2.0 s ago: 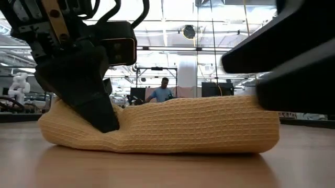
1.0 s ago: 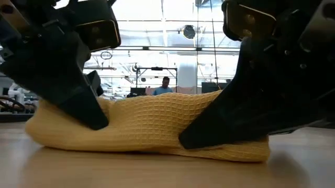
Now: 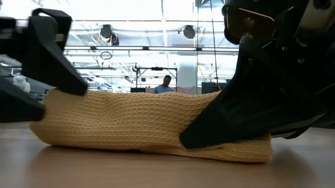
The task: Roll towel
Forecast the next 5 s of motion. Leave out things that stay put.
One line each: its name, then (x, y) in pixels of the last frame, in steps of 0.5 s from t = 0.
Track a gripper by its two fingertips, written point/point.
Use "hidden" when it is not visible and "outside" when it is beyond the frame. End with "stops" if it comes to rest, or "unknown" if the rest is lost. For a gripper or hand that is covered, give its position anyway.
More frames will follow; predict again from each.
yellow waffle-weave towel: (150, 125) (161, 128) (175, 129) (181, 126) (171, 124) (173, 129) (174, 128) (174, 127) (176, 127) (181, 127) (144, 126)
robot's left gripper: (86, 91)/(43, 115) (102, 122)/(70, 149) (110, 139)/(86, 157) (98, 145)/(92, 147) (97, 122)/(93, 119) (98, 136)/(94, 133) (105, 136)/(102, 133) (117, 137)/(107, 125) (128, 84)/(87, 66) (124, 140)/(101, 150) (70, 148)/(65, 148)
robot's right gripper: (200, 161)/(202, 161) (201, 163)/(203, 163) (204, 168)/(206, 168) (252, 147)/(236, 137) (311, 31)/(252, 43) (194, 99)/(198, 87) (213, 147)/(215, 128) (223, 155)/(225, 145) (228, 160)/(228, 152) (231, 164)/(230, 155) (204, 170)/(202, 156)

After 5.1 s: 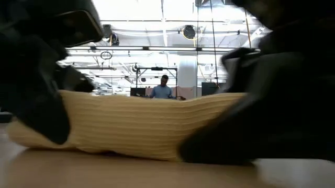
yellow waffle-weave towel: (138, 126) (118, 121) (119, 125) (124, 125) (131, 124) (133, 126) (132, 126) (126, 123) (127, 120) (126, 119) (133, 122)
robot's left gripper: (67, 147)/(62, 147) (43, 138)/(38, 136) (35, 149)/(30, 147) (51, 145)/(49, 143) (70, 141)/(68, 138) (57, 144)/(53, 140) (64, 141)/(59, 138) (63, 142)/(58, 138) (69, 103)/(44, 91) (64, 31)/outside (62, 93)/outside
robot's right gripper: (193, 176)/(191, 162) (187, 150)/(187, 142) (221, 166)/(207, 143) outside/(262, 51) (190, 142)/(190, 125) (211, 134)/(204, 121) (228, 141)/(220, 116) (189, 151)/(191, 146) (196, 162)/(199, 161) (193, 175)/(197, 176) (187, 168)/(191, 171)

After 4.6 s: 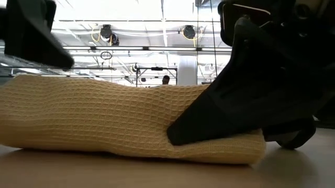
yellow waffle-weave towel: (126, 120) (136, 123) (146, 126) (156, 128) (162, 125) (169, 122) (172, 119) (165, 119) (158, 119) (157, 123) (155, 126)
robot's left gripper: (68, 63)/outside (59, 74)/outside (79, 111)/(26, 145) (79, 137)/(72, 140) (94, 127)/(90, 125) (123, 125)/(122, 123) (127, 123)/(126, 121) (128, 126)/(126, 122) (102, 90)/(85, 75) (98, 73)/(66, 88) (104, 99)/(71, 128)
robot's right gripper: (190, 169)/(194, 172) (186, 168)/(191, 171) (185, 165)/(189, 169) (221, 167)/(216, 165) outside/(256, 23) (231, 87)/(218, 65) (209, 131)/(205, 104) (210, 139)/(211, 130) (201, 142)/(202, 140) (196, 147)/(198, 148) (187, 144)/(191, 148)

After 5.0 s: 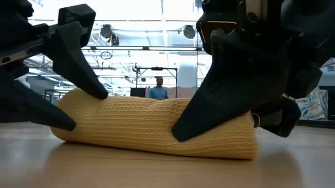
yellow waffle-weave towel: (155, 126) (158, 128) (159, 127) (150, 122) (136, 122) (122, 122) (127, 122) (131, 123) (132, 122) (136, 123) (136, 123)
robot's left gripper: (104, 99)/(71, 128) (118, 110)/(76, 148) (105, 146)/(85, 159) (72, 140)/(63, 142) (70, 125)/(63, 122) (75, 130)/(68, 126) (80, 130)/(74, 126) (101, 113)/(87, 99) (83, 84)/(52, 79) (89, 111)/(54, 125) (103, 103)/(60, 125)
robot's right gripper: (187, 144)/(191, 148) (186, 143)/(189, 147) (185, 143)/(189, 147) (221, 79)/(212, 101) (188, 91)/(183, 76) (171, 115)/(176, 96) (176, 138)/(181, 124) (185, 147)/(188, 142) (183, 146)/(187, 143) stops

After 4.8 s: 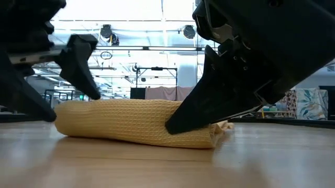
yellow waffle-weave towel: (138, 124) (132, 123) (126, 122) (114, 120) (127, 115) (121, 116) (119, 117) (119, 118) (117, 118) (110, 117) (100, 118)
robot's left gripper: (98, 102)/(53, 122) (102, 112)/(71, 127) (58, 130)/(52, 129) (52, 116)/(46, 111) (72, 112)/(68, 107) (72, 112)/(68, 107) (71, 113)/(68, 108) (82, 119)/(76, 111) (93, 88)/(73, 62) (87, 79)/(57, 78) (81, 116)/(57, 123)
robot's right gripper: (182, 146)/(187, 144) (182, 146)/(187, 144) (183, 133)/(186, 128) (226, 99)/(204, 83) (180, 113)/(179, 93) (175, 133)/(178, 113) (171, 139)/(173, 115) (167, 151)/(170, 137) (171, 142)/(173, 139) (168, 148)/(171, 150) (165, 147)/(168, 150)

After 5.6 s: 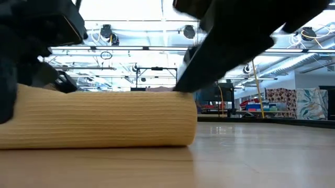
yellow waffle-weave towel: (89, 119) (95, 118) (98, 118) (103, 118) (96, 117) (100, 118) (107, 120) (114, 121) (109, 118) (95, 116) (82, 116)
robot's left gripper: (19, 127)/(6, 124) (31, 126)/(21, 121) (36, 125)/(27, 120) (57, 124)/(51, 120) (43, 113)/(15, 101) (68, 63)/(29, 54) (74, 109)/(15, 140) (87, 127)/(49, 151) (81, 146)/(75, 149) (30, 139)/(16, 137) (32, 133)/(22, 127)
robot's right gripper: (181, 94)/(173, 104) (184, 93)/(167, 75) (169, 120)/(158, 100) (160, 127)/(159, 122) (153, 129)/(154, 130) (153, 131)/(155, 134) (153, 132)/(155, 134) (154, 133)/(156, 136) (166, 112)/(167, 119) (214, 118)/(206, 121) (201, 29)/(187, 44)

